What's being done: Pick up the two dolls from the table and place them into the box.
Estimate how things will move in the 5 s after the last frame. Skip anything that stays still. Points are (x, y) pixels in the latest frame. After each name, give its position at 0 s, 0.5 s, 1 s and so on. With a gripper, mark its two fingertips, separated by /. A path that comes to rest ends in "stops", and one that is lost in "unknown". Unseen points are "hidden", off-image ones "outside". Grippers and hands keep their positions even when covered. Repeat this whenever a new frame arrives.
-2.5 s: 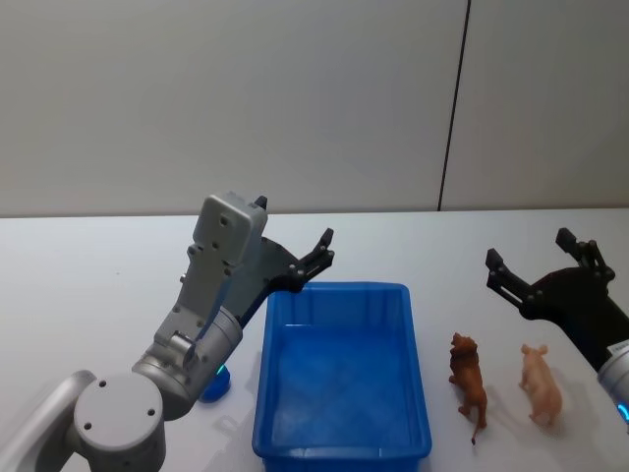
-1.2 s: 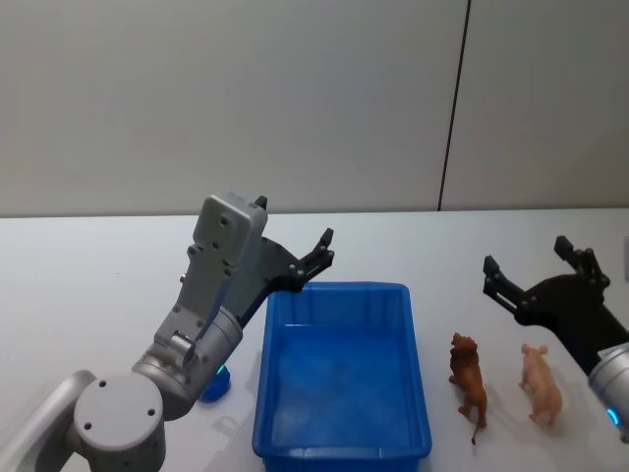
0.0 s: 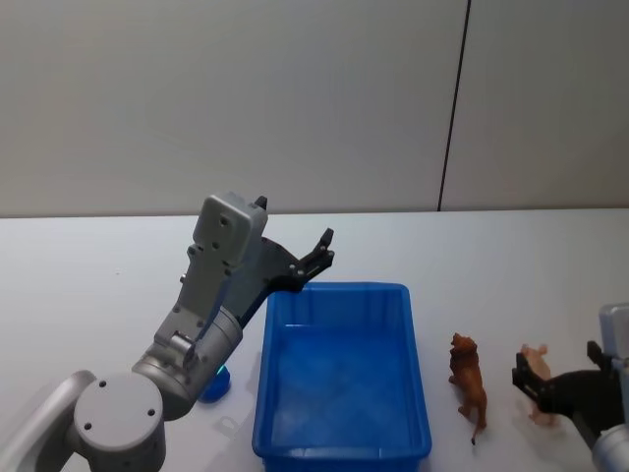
pink toy pig: (541, 384) (541, 384) (544, 383) (538, 352) (492, 352) (420, 372) (348, 393) (316, 406) stops
robot's right gripper: (520, 358)/(587, 346) (514, 385)/(573, 374) (530, 396)/(560, 390) (529, 374)/(554, 368) (508, 329)/(533, 321) (451, 312)/(475, 299) (365, 330)/(395, 306) (328, 355)/(378, 314) (362, 353)/(417, 318) (419, 351)/(481, 325) (471, 372)/(537, 354)

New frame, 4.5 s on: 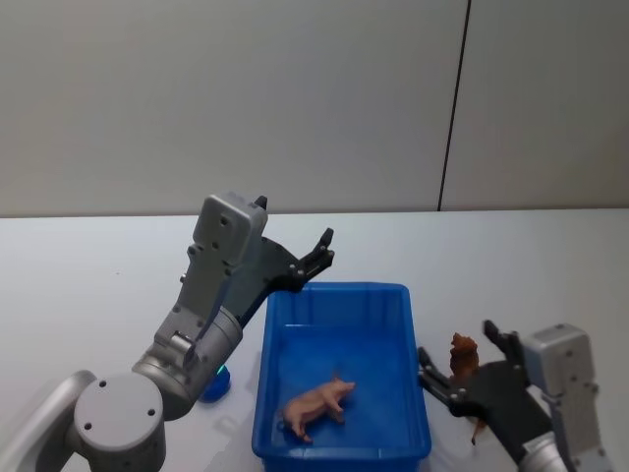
brown toy lion: (468, 379) (468, 379) (468, 379) (468, 379) (451, 358) (429, 332) (407, 306) (344, 342) (330, 354) stops
robot's right gripper: (419, 351)/(481, 325) (471, 372)/(537, 354) (465, 389)/(529, 372) (449, 394)/(500, 379) (451, 386)/(474, 380) (443, 359)/(463, 353) (405, 320)/(425, 312) (351, 328)/(385, 310) (354, 326)/(412, 299) (414, 319)/(479, 298) (448, 324)/(516, 308)

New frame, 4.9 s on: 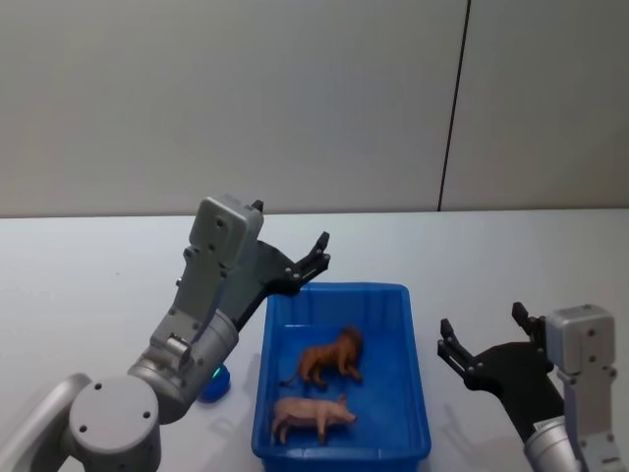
round blue toy figure: (210, 378) (210, 378) (210, 378) (210, 378) (210, 378) (210, 378) (210, 378) (209, 378) (210, 374) (217, 330) (246, 281)
robot's left gripper: (260, 199)/(323, 231) (227, 222)/(291, 250) (193, 263)/(255, 286) (172, 299)/(232, 320) (167, 319)/(225, 338) (172, 330)/(228, 348) (179, 342)/(229, 359) (195, 348)/(220, 357) (203, 348)/(217, 353) (212, 310)/(222, 314) (242, 260)/(249, 263)
robot's right gripper: (445, 323)/(513, 306) (458, 325)/(527, 310) (462, 326)/(531, 311) stops

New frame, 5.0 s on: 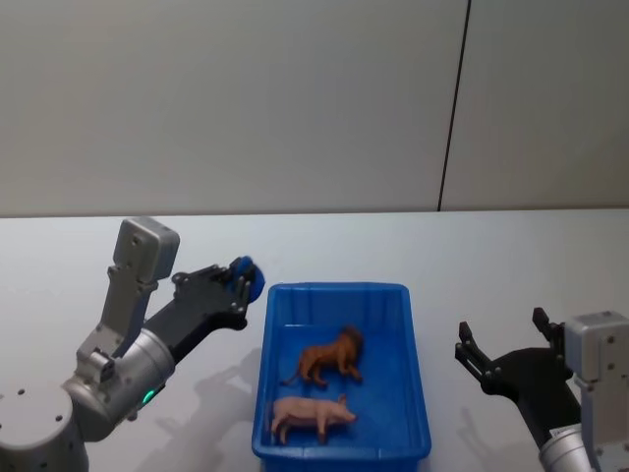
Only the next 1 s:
round blue toy figure: (246, 281) (294, 329) (343, 377)
robot's left gripper: (242, 260)/(249, 263) (289, 248)/(301, 256) (318, 249)/(351, 279)

